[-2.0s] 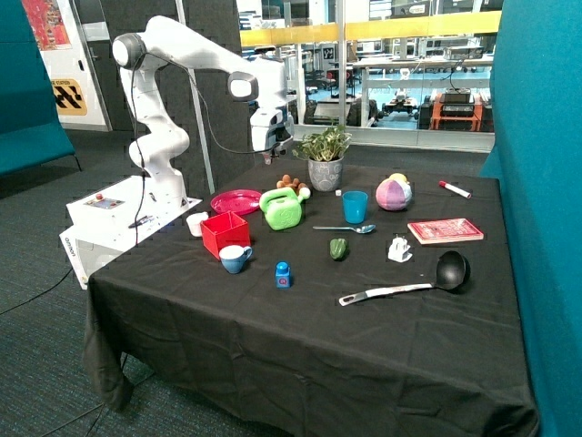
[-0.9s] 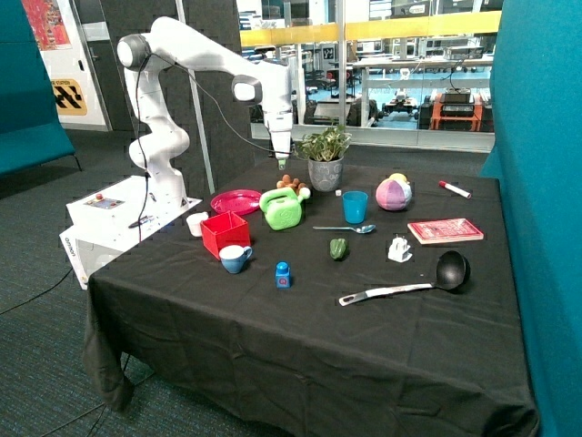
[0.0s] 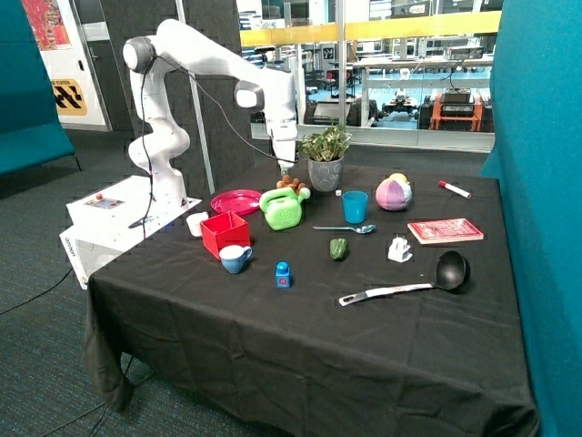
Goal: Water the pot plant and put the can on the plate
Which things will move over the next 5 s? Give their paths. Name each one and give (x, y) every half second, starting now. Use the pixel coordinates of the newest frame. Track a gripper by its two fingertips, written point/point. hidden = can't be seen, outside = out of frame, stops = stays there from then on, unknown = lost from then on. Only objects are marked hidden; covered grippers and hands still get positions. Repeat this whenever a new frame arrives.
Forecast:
gripper: (284, 174)/(283, 171) (288, 180)/(286, 176) (294, 186)/(290, 180) (296, 187)/(292, 181) (287, 191)/(283, 185) (280, 194)/(277, 188) (278, 196)/(276, 190) (280, 197)/(277, 192) (281, 197)/(279, 193) (282, 195)/(281, 193) (285, 189)/(284, 188)

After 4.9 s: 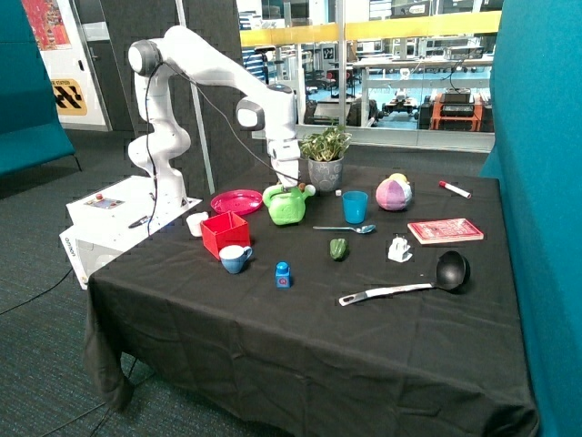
green watering can: (286, 204) (294, 186) (299, 168) (303, 155) (306, 147) (307, 146) (308, 145) (308, 144) (302, 148) (292, 157) (281, 163)
gripper: (285, 191)/(284, 189) (292, 173)/(290, 171) (299, 154)/(297, 153) (303, 142)/(301, 141) (306, 134)/(303, 133) (309, 130)/(306, 130) (309, 130)/(306, 129) (309, 131)/(306, 130) (304, 134)/(301, 133) (291, 144)/(289, 143) (280, 150)/(279, 149)

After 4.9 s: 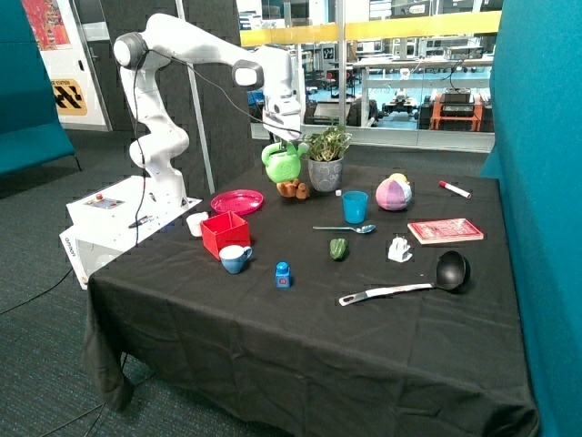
green watering can: (283, 162) (271, 167) (260, 173) (250, 178) (244, 183) (241, 187) stops
gripper: (283, 149)/(281, 148) (271, 154)/(269, 153) (257, 161)/(256, 160) (247, 166)/(246, 165) (241, 171)/(241, 170) (238, 176)/(238, 175) (236, 179)/(236, 178) (236, 179)/(236, 178) (237, 180)/(237, 178) (240, 179)/(238, 173) (241, 176)/(239, 168)

